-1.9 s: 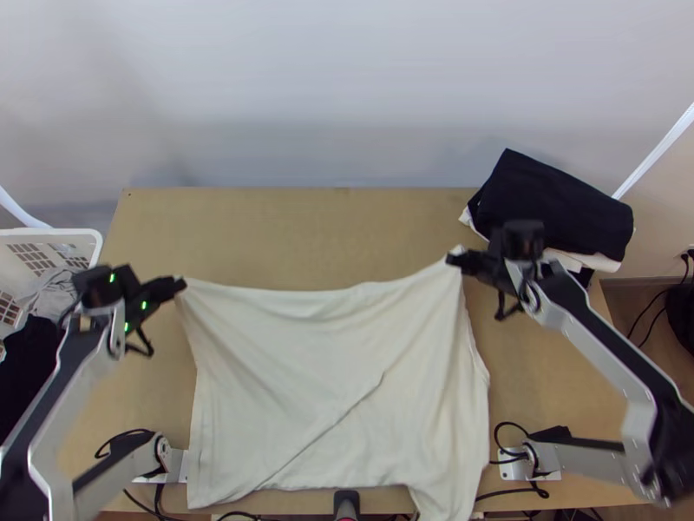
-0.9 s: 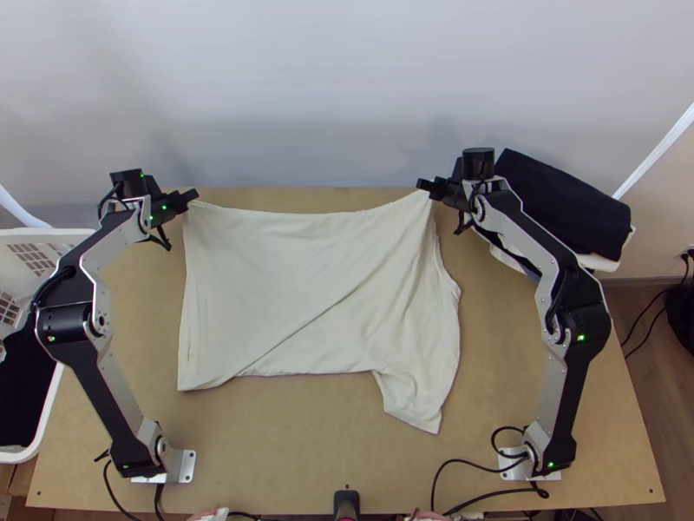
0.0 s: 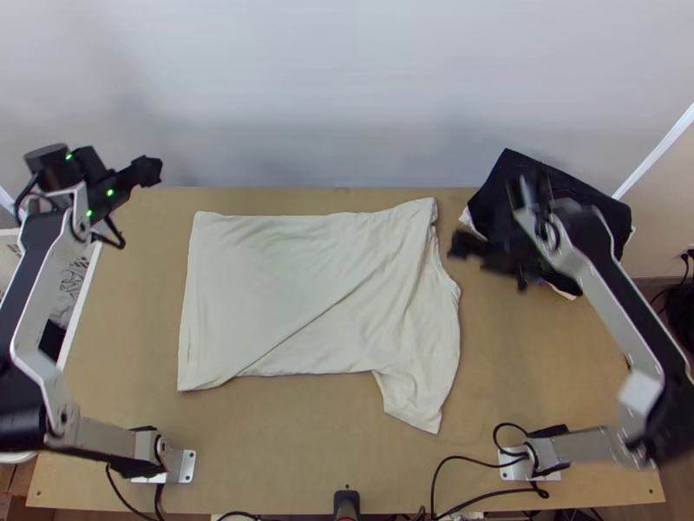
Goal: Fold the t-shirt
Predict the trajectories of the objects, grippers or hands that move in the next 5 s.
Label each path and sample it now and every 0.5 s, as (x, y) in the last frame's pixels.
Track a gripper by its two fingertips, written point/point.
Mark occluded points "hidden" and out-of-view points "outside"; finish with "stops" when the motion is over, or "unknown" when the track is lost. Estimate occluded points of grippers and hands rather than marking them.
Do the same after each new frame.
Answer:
robot's left gripper: (152, 164)/(152, 164) (140, 197)/(140, 197) (140, 208)/(140, 208) (138, 211)/(138, 211) (162, 307)/(162, 307) (163, 381)/(163, 381) (183, 382)/(183, 382) (189, 372)/(189, 372) (190, 340)/(190, 340) (182, 331)/(182, 331) (179, 340)/(179, 340)
robot's right gripper: (465, 256)/(465, 256) (470, 342)/(470, 342) (461, 354)/(461, 354) (453, 351)/(453, 351) (452, 350)/(452, 350) (452, 349)/(452, 349) (453, 349)/(453, 349) (454, 348)/(454, 348) (454, 348)/(454, 348) (449, 347)/(449, 347) (448, 348)/(448, 348)

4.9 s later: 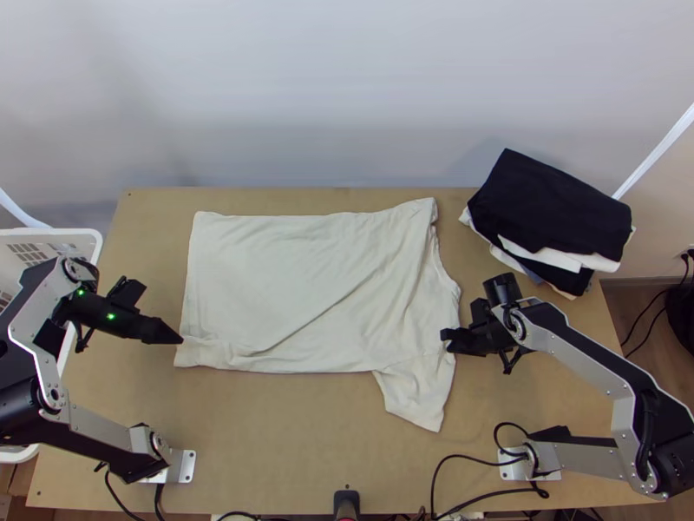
cream t-shirt: (326, 295) (326, 295) (326, 295) (326, 295) (326, 295) (327, 292) (329, 273) (327, 239) (326, 204) (322, 306) (320, 384)
robot's left gripper: (178, 339)/(178, 339) (185, 353)/(185, 353) (180, 353)/(180, 353) (182, 350)/(182, 350) (187, 349)/(187, 349) (182, 348)/(182, 348) (159, 258)/(189, 255) (48, 153)/(89, 135) outside outside (111, 295)/(111, 295)
robot's right gripper: (448, 348)/(448, 348) (448, 348)/(448, 348) (448, 348)/(448, 348) (447, 348)/(447, 348) (447, 348)/(447, 348) (448, 346)/(448, 346) (461, 263)/(461, 263) (514, 134)/(514, 134) (690, 65)/(690, 65) (677, 276)/(677, 276) (497, 288)/(497, 288)

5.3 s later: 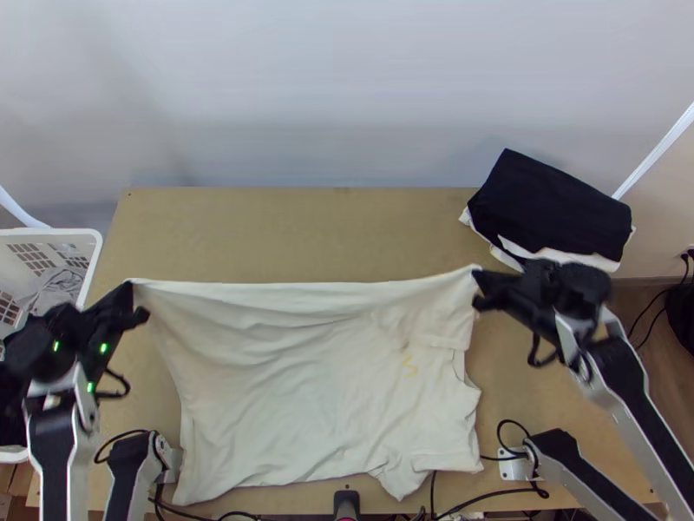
cream t-shirt: (321, 378) (326, 332) (330, 275) (344, 135) (360, 245) (337, 338) (335, 366) (340, 367) (331, 341) (325, 310) (325, 300)
robot's left gripper: (133, 279)/(133, 279) (153, 256)/(185, 241) (165, 207)/(176, 202) (51, 74)/(91, 47) outside (64, 214)/(92, 208) (162, 283)/(172, 280) (168, 285)/(188, 275) (174, 253)/(184, 249) (166, 222)/(197, 211) (186, 214)/(196, 210)
robot's right gripper: (474, 266)/(474, 266) (466, 219)/(466, 219) (466, 171)/(466, 171) (582, 55)/(582, 55) outside (575, 169)/(575, 169) (466, 269)/(466, 269) (450, 258)/(450, 258) (430, 230)/(430, 230) (426, 191)/(426, 191) (429, 185)/(429, 185)

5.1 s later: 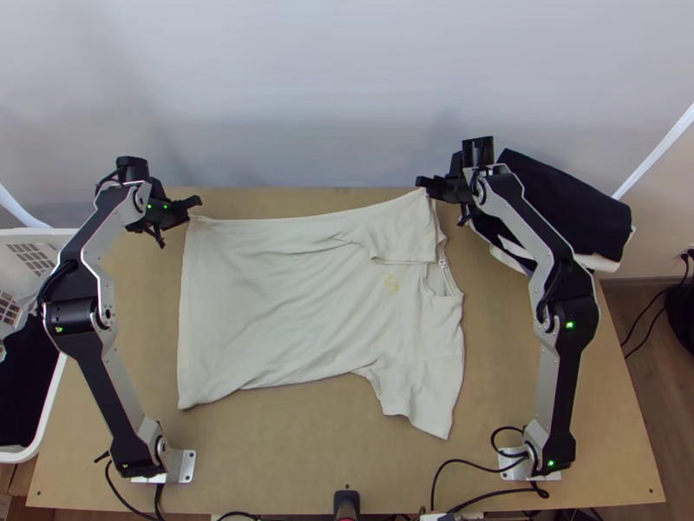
cream t-shirt: (325, 300) (324, 297) (324, 298) (326, 305) (328, 311) (329, 317) stops
robot's left gripper: (181, 220)/(201, 211) (177, 214)/(177, 214) (164, 225)/(184, 213) (164, 242)/(174, 236) (151, 262)/(181, 245) (154, 279)/(185, 263) (169, 294)/(169, 294) (155, 302)/(155, 302) (153, 302)/(153, 302) (154, 305)/(154, 305) (158, 315)/(158, 315)
robot's right gripper: (430, 186)/(430, 186) (432, 191)/(432, 191) (441, 195)/(441, 195) (443, 206)/(443, 206) (449, 225)/(449, 225) (448, 246)/(448, 246) (455, 255)/(455, 255) (479, 293)/(479, 293) (469, 357)/(469, 357) (460, 356)/(460, 356) (458, 356)/(458, 356)

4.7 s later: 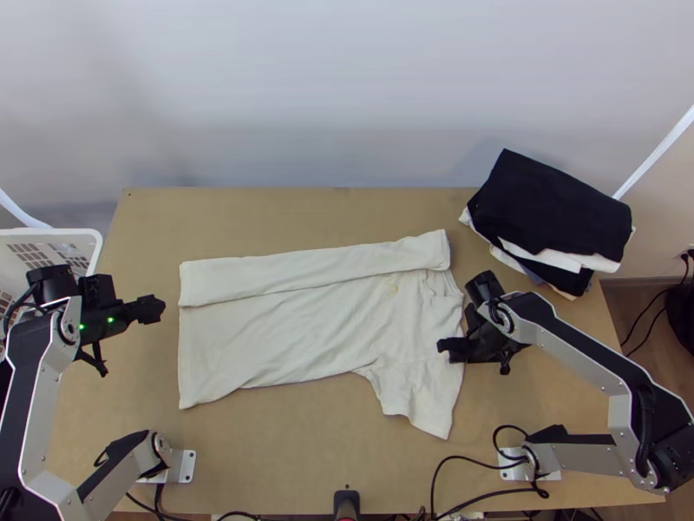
cream t-shirt: (329, 320) (329, 320) (329, 320) (329, 320) (329, 320) (329, 319) (331, 317) (331, 310) (326, 293) (321, 279) (319, 272)
robot's left gripper: (154, 305)/(154, 305) (159, 342)/(159, 342) (159, 382)/(159, 382) (187, 405)/(187, 405) (184, 409)/(184, 409) (184, 397)/(184, 397) (184, 377)/(184, 377) (181, 352)/(181, 352) (177, 310)/(177, 310) (174, 283)/(174, 283) (174, 264)/(174, 264)
robot's right gripper: (459, 358)/(459, 358) (457, 354)/(457, 354) (456, 351)/(456, 351) (455, 351)/(455, 351) (456, 349)/(456, 349) (457, 349)/(457, 349) (455, 341)/(455, 341) (451, 311)/(451, 311) (455, 277)/(455, 277) (448, 245)/(448, 245) (441, 222)/(441, 222)

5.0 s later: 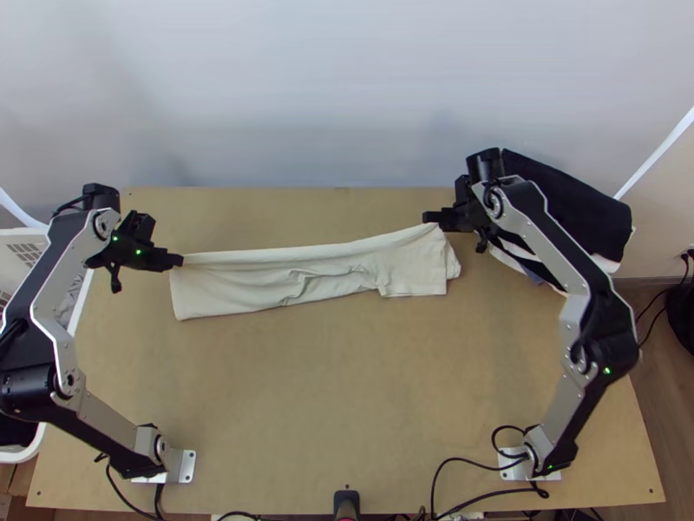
cream t-shirt: (319, 272) (319, 272) (320, 271) (321, 271) (322, 271) (305, 273) (252, 279) (282, 275) (295, 274) (307, 272) (310, 273)
robot's left gripper: (174, 264)/(174, 264) (176, 246)/(176, 246) (166, 292)/(166, 292) (178, 297)/(178, 297) (204, 283)/(204, 283) (192, 286)/(192, 286) (114, 289)/(114, 289) (226, 260)/(226, 260) (287, 263)/(287, 263) (325, 252)/(325, 252) (356, 245)/(356, 245)
robot's right gripper: (441, 222)/(441, 222) (452, 211)/(452, 211) (442, 208)/(442, 208) (424, 202)/(424, 202) (427, 202)/(427, 202) (428, 201)/(428, 201) (427, 207)/(427, 207) (430, 212)/(430, 212) (439, 213)/(439, 213) (440, 216)/(440, 216) (439, 230)/(439, 230)

